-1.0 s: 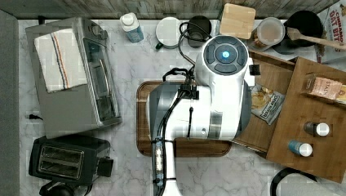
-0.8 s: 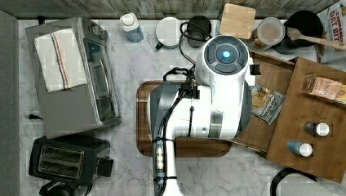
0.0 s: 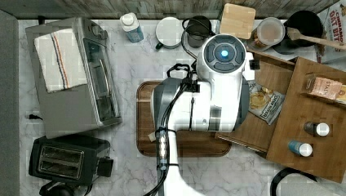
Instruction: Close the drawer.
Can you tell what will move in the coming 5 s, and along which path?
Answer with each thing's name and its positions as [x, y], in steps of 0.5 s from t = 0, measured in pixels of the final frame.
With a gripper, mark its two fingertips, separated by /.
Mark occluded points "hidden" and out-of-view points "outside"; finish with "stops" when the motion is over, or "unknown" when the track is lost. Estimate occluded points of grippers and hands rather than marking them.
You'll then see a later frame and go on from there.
wooden drawer: [259, 102] [259, 102] [259, 102] [259, 102] [259, 102] [260, 103] [263, 104] [278, 108] hidden hidden hidden
bag of potato chips: [259, 100] [259, 100] [259, 100] [259, 100] [259, 100] [260, 100] [264, 101] [278, 105] hidden hidden hidden
gripper: [212, 84]/[208, 80] [210, 81]/[206, 79] [207, 77]/[203, 74] [207, 79]/[203, 77] [206, 81]/[202, 80] [205, 86]/[202, 85] [213, 92]/[209, 92] [229, 93]/[224, 92] [251, 100]/[247, 99] [264, 104]/[259, 102] [264, 104]/[259, 102]

